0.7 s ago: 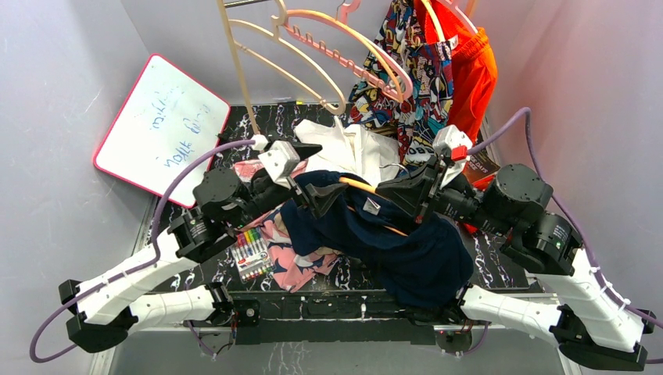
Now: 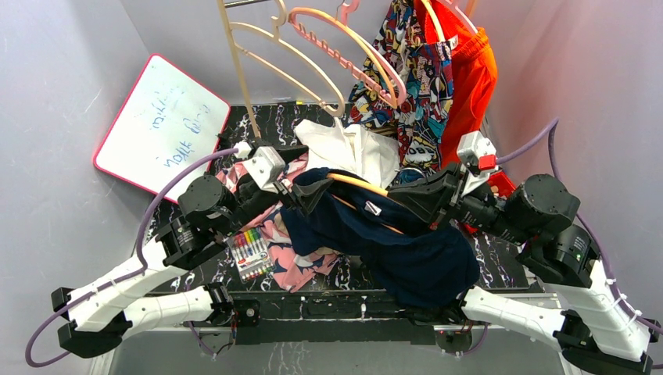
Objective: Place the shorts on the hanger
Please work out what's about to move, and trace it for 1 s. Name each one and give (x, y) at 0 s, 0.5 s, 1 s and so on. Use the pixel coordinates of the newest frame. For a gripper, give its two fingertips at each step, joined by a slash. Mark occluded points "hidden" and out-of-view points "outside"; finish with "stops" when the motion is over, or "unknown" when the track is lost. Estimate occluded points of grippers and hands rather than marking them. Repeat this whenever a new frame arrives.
navy blue shorts: (383, 236) (370, 223) (358, 211)
orange plastic hanger: (379, 205) (364, 182) (353, 162)
robot's left gripper: (308, 147)/(333, 176) (311, 140)/(331, 188) (374, 167)/(381, 208)
robot's right gripper: (387, 189)/(387, 189) (386, 152)/(386, 152) (357, 138)/(357, 138)

